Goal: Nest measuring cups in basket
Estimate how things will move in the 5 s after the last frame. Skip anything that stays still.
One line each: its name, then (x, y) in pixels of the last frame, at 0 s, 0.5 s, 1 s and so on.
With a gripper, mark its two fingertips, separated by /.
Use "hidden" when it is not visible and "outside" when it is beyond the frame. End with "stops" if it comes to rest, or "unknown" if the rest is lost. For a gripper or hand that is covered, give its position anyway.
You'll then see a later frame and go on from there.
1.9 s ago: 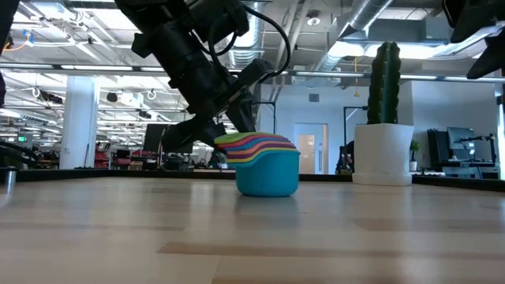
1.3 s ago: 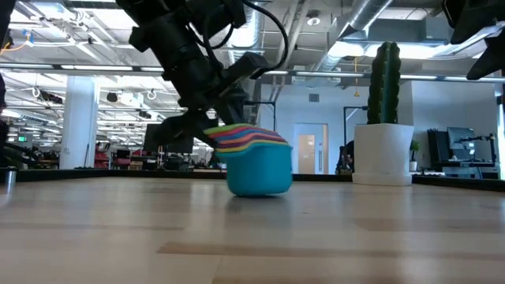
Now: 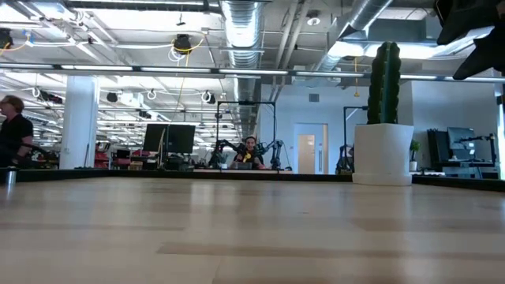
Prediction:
robot's left gripper: outside outside outside outside outside (25, 15)/outside (201, 7)/(202, 2) (203, 5)/(203, 5) (162, 56)/(162, 56) (143, 51)/(143, 51) (137, 61)/(137, 61)
robot's right gripper: (442, 44)/(460, 79) (427, 49)/(446, 82) (426, 46)/(446, 80) (425, 45)/(445, 78) (414, 41)/(429, 75) outside/(363, 10) outside outside (375, 28)/(374, 28) (396, 21)/(396, 21) (402, 42)/(402, 42)

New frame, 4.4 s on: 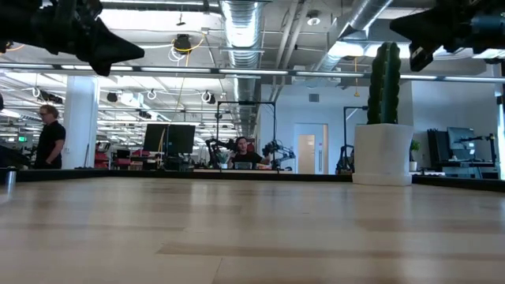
robot's left gripper: (145, 51)/(145, 51) (138, 61)/(138, 61) (136, 68)/(136, 68) (142, 79)/(142, 79) (141, 86)/(141, 86) (139, 94)/(139, 94) stops
robot's right gripper: (393, 21)/(392, 21) (401, 40)/(401, 40) (403, 49)/(403, 49) (406, 49)/(405, 49) (408, 62)/(406, 63) (408, 66)/(405, 68) stops

